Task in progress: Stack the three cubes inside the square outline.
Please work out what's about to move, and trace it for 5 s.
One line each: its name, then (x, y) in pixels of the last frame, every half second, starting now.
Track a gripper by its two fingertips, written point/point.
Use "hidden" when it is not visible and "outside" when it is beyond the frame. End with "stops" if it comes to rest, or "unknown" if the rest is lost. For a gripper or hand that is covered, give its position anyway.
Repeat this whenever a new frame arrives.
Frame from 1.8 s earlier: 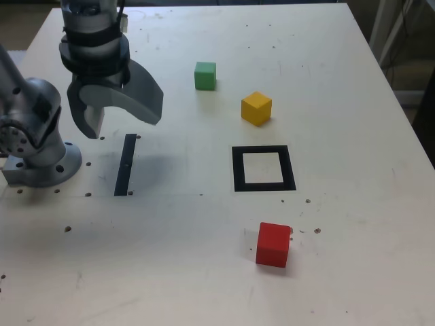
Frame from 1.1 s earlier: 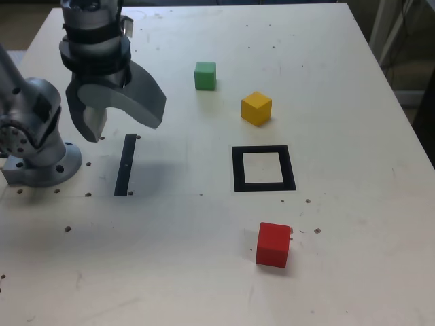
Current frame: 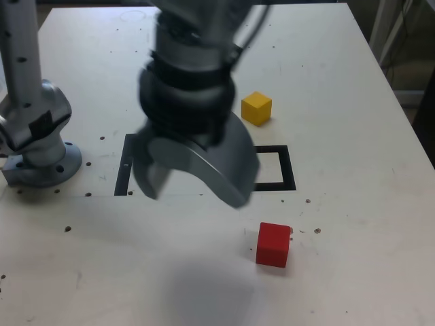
red cube: (273, 244) (273, 244) (273, 244) (273, 245) (274, 246) (273, 247) (269, 244) (273, 190) (271, 152) (266, 157) (265, 161)
robot gripper: (155, 196)/(242, 203) (237, 221)/(330, 232) (223, 238)/(304, 251) (243, 245)/(319, 255) (244, 255)/(310, 266) (246, 264)/(301, 275) (248, 261)/(292, 272) (252, 208)/(296, 214) (252, 169)/(292, 171) (248, 172)/(286, 173) (244, 173)/(288, 171)

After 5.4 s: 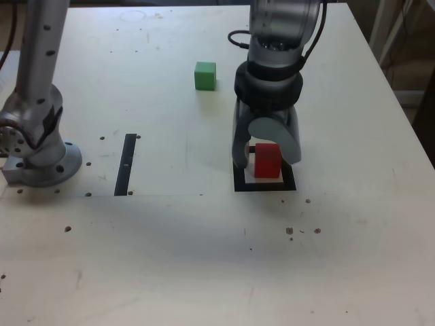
yellow cube: hidden (256, 109) (256, 109) (256, 109) (256, 109) (256, 109) (256, 107) (256, 105) (255, 104) (265, 118) (267, 137)
robot gripper: (243, 166)/(293, 162) (228, 107)/(285, 94) (236, 107)/(289, 85) (243, 106)/(294, 75) (245, 116)/(291, 88) (247, 126)/(287, 101) (246, 122)/(282, 102) (246, 118)/(276, 104) (241, 117)/(274, 107) (247, 131)/(286, 125) (248, 148)/(289, 146)

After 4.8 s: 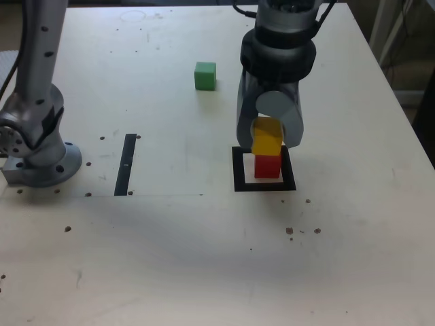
yellow cube: (267, 136) (267, 138) (268, 140) (268, 144) stops
robot gripper: (247, 147)/(290, 145) (248, 150)/(289, 147) (248, 152)/(289, 149) (249, 154)/(292, 151) (233, 128)/(281, 123) (207, 85)/(260, 77) (185, 54)/(241, 44) (181, 71)/(232, 64) (184, 79)/(230, 74) (186, 85)/(226, 82) (187, 87)/(219, 87)

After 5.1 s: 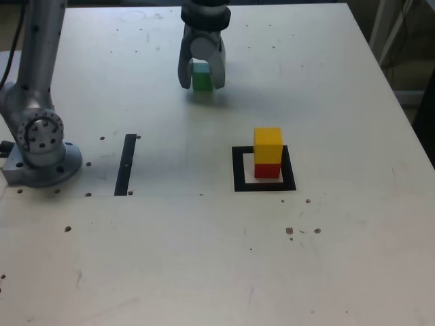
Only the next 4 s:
green cube: (202, 77) (216, 75) (230, 74) (249, 93) (257, 107) (264, 121) (269, 122) (272, 124) (272, 126)
robot gripper: (187, 88)/(218, 88) (199, 90)/(235, 88) (210, 92)/(252, 88) (228, 112)/(273, 109) (235, 126)/(281, 124) (243, 140)/(288, 139) (249, 140)/(292, 140) (247, 139)/(301, 137) (211, 117)/(279, 105)

